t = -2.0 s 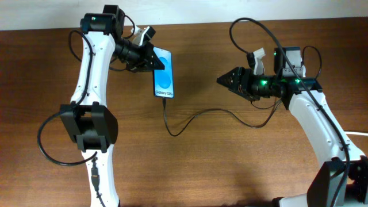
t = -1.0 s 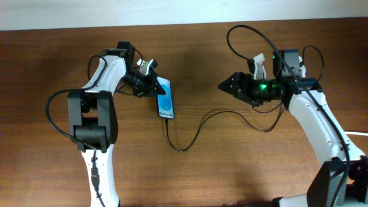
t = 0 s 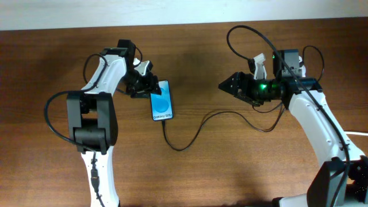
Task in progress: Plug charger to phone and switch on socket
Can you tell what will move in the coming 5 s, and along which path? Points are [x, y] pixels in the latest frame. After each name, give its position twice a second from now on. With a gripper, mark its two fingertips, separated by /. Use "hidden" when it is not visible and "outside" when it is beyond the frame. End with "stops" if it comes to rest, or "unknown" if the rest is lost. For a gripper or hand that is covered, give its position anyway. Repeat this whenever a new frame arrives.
robot's left gripper: [148, 97]/[160, 94] [129, 77]/[146, 75] [110, 52]/[140, 51] stops
robot's right gripper: [220, 86]/[235, 94] [236, 80]/[254, 87] [355, 59]/outside outside [331, 68]/[346, 84] [311, 76]/[329, 89] [303, 78]/[321, 90] [304, 76]/[321, 88] [303, 76]/[320, 89] [302, 77]/[320, 90] [296, 81]/[313, 95]

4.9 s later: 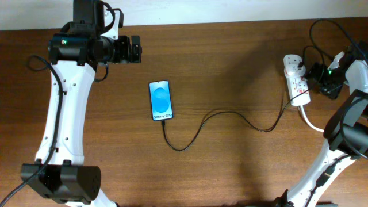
robot's left gripper: [110, 53]/[140, 51] [110, 52]/[140, 51] [110, 53]/[140, 51] [110, 52]/[140, 51] [110, 52]/[140, 51] [110, 53]/[140, 51] [110, 53]/[140, 51] [110, 53]/[140, 51] [110, 53]/[140, 51] [110, 53]/[140, 51] [99, 61]/[131, 61]
robot's right gripper: [301, 79]/[319, 92] [292, 81]/[310, 94] [349, 74]/[366, 92] [348, 16]/outside [301, 36]/[344, 26] [295, 29]/[338, 20] [272, 81]/[312, 68] [255, 119]/[287, 110] [251, 128]/[281, 121] stops

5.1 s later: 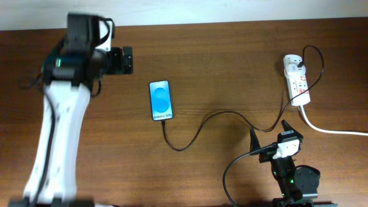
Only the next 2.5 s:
robot's left gripper: [96, 59]/[129, 59] [94, 97]/[128, 102] [95, 123]/[127, 126] [98, 129]/[129, 133] stops

